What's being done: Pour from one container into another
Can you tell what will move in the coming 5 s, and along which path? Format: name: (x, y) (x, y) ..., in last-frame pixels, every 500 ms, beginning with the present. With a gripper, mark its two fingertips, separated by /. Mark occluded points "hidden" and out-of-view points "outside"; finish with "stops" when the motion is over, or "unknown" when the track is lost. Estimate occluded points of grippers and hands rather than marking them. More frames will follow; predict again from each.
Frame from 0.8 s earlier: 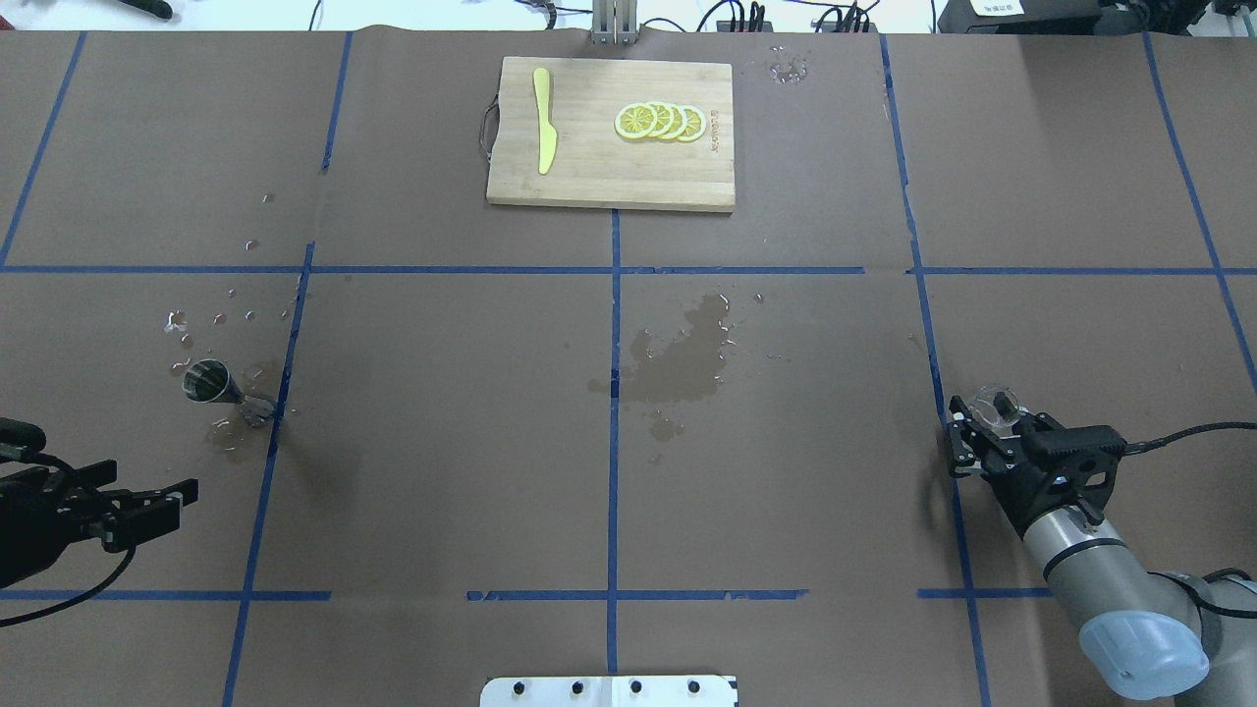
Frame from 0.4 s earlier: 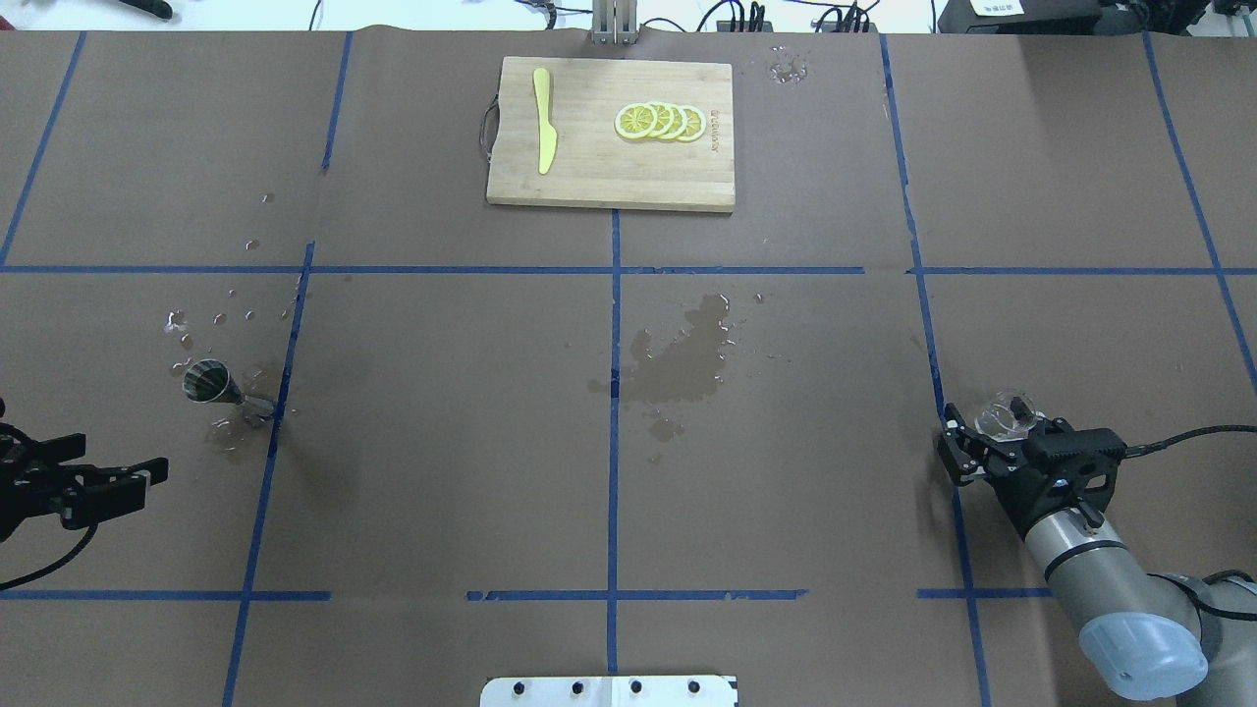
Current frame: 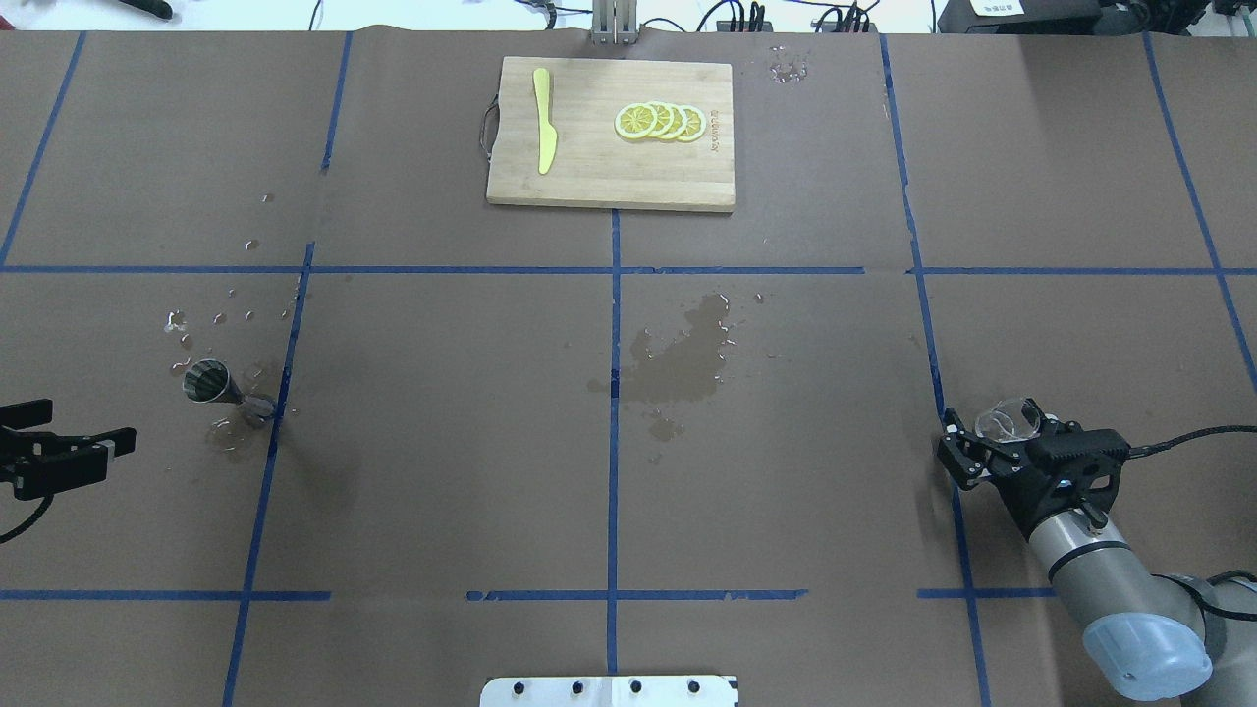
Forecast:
robot's left gripper: (62, 411)/(138, 439) outside/(43, 380) outside outside outside outside/(7, 320) outside/(15, 315) outside/(16, 314) outside/(19, 318) outside outside
robot's right gripper: (948, 412)/(1021, 404) (969, 416)/(1042, 408) (981, 444)/(1051, 433) (969, 494)/(1037, 477) (964, 525)/(1029, 505) (933, 500)/(1000, 480) (902, 439)/(978, 422) (950, 398)/(1040, 383) (1013, 377)/(1106, 361) (1083, 368)/(1175, 347) (1143, 374)/(1238, 355)

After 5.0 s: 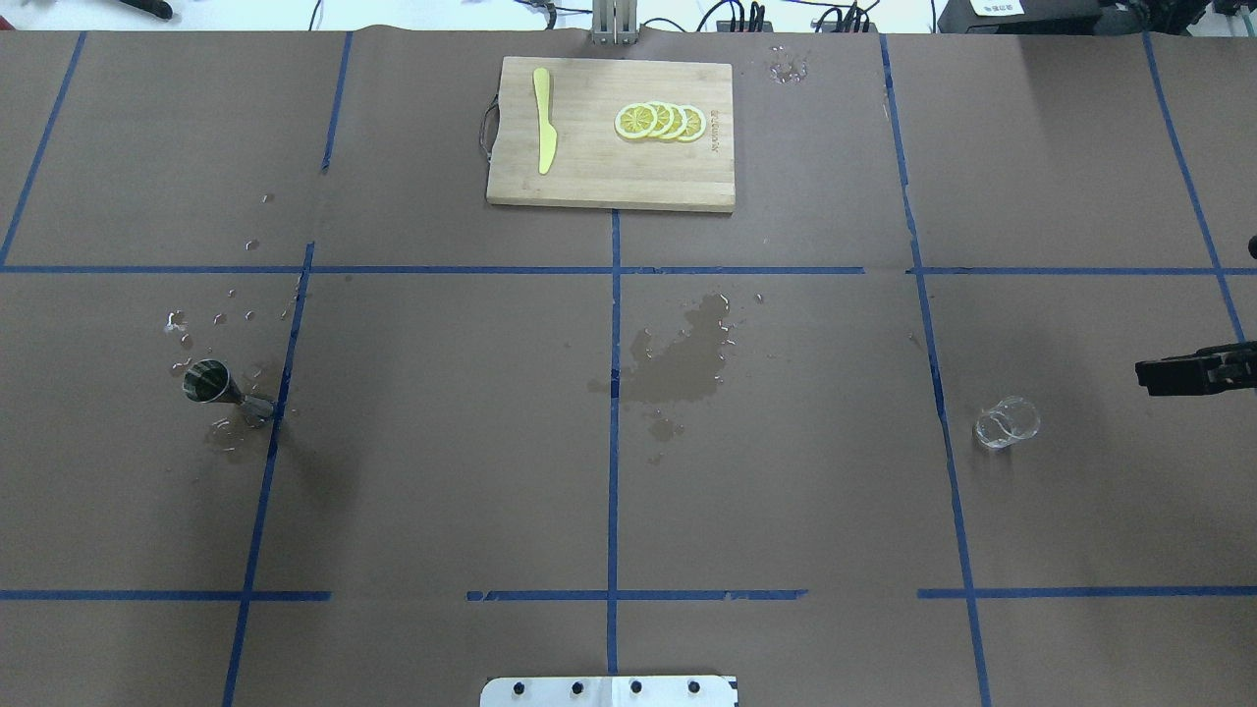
robot's right gripper: (1141, 374)/(1236, 355) (1221, 361)/outside outside outside outside outside outside outside outside outside outside

